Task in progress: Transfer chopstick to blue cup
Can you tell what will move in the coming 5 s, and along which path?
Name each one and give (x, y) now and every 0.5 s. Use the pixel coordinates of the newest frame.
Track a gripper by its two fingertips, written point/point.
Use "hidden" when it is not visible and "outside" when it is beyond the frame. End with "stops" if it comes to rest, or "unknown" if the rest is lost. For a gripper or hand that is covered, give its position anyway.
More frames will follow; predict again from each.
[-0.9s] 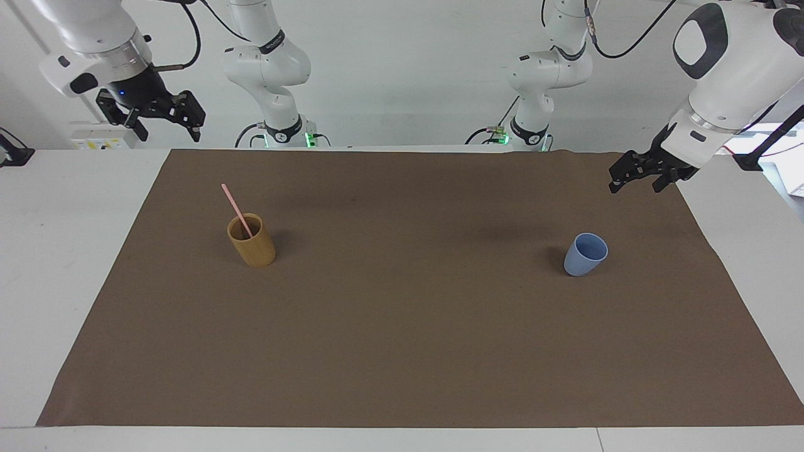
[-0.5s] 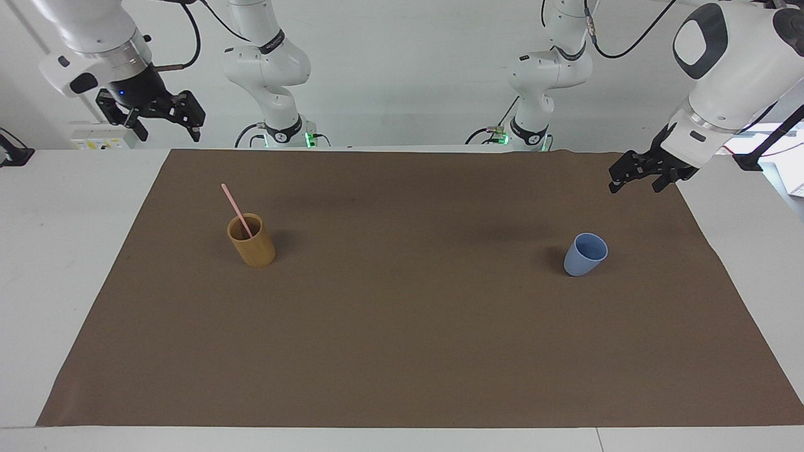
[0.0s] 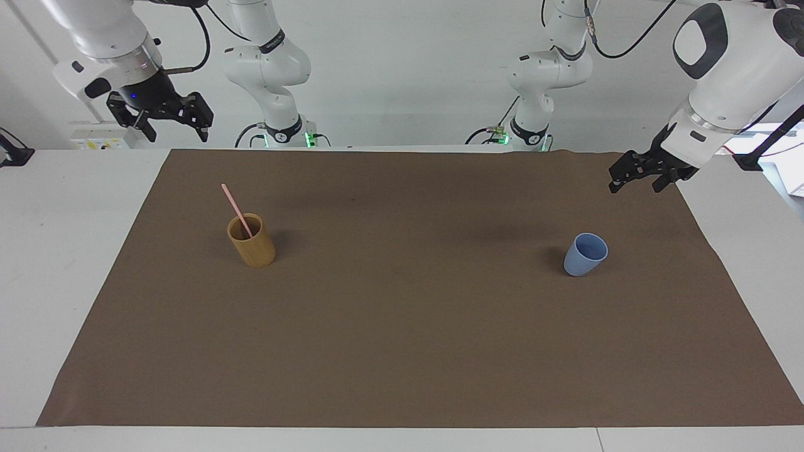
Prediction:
pink chopstick: (242, 222) (242, 222) (242, 222) (242, 222) (242, 222) (242, 222) (242, 222) (241, 220) (232, 208) (227, 185) (249, 146)
blue cup: (585, 254) (585, 254) (585, 254) (585, 254) (585, 254) (585, 254) (585, 254) (585, 254) (585, 254) (585, 254) (562, 259)
robot's left gripper: (617, 188)/(657, 186) (617, 188)/(657, 186) (617, 188)/(657, 186) (617, 188)/(657, 186) (617, 188)/(657, 186) (617, 188)/(657, 186) (617, 188)/(657, 186) (617, 188)/(657, 186) (611, 220)/(648, 216) (599, 244)/(625, 238) (579, 254)/(580, 253)
robot's right gripper: (155, 139)/(204, 139) (178, 153)/(225, 149) (207, 194)/(247, 184) (219, 209)/(255, 198) (223, 211)/(250, 202) (230, 209)/(246, 204) (235, 208)/(242, 206) (235, 207)/(239, 206) (218, 183)/(222, 182) (214, 160)/(218, 158) (234, 122)/(238, 120)

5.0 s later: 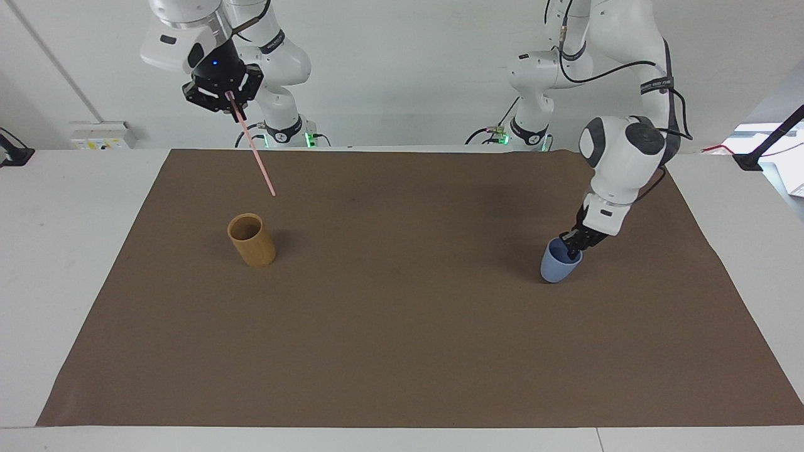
pink chopstick: (251, 143) (279, 134) (299, 136) (370, 140) (458, 152) (462, 180) (460, 192) (470, 210) stops
blue cup: (560, 260) (470, 242) (464, 234) stops
robot's left gripper: (573, 254)/(574, 253) (469, 232)/(471, 232) (484, 235)/(508, 226) (625, 199)/(664, 192) (659, 184)/(702, 179) (645, 182)/(688, 179) (621, 186)/(664, 184) stops
robot's right gripper: (237, 119)/(242, 118) (268, 106)/(272, 105) (286, 111)/(290, 110) (353, 114)/(357, 113) (457, 128)/(461, 127) (461, 157)/(464, 157) (451, 162)/(463, 162) (367, 178)/(408, 180) (194, 161)/(240, 163) (169, 139)/(220, 142) (164, 132)/(214, 136)

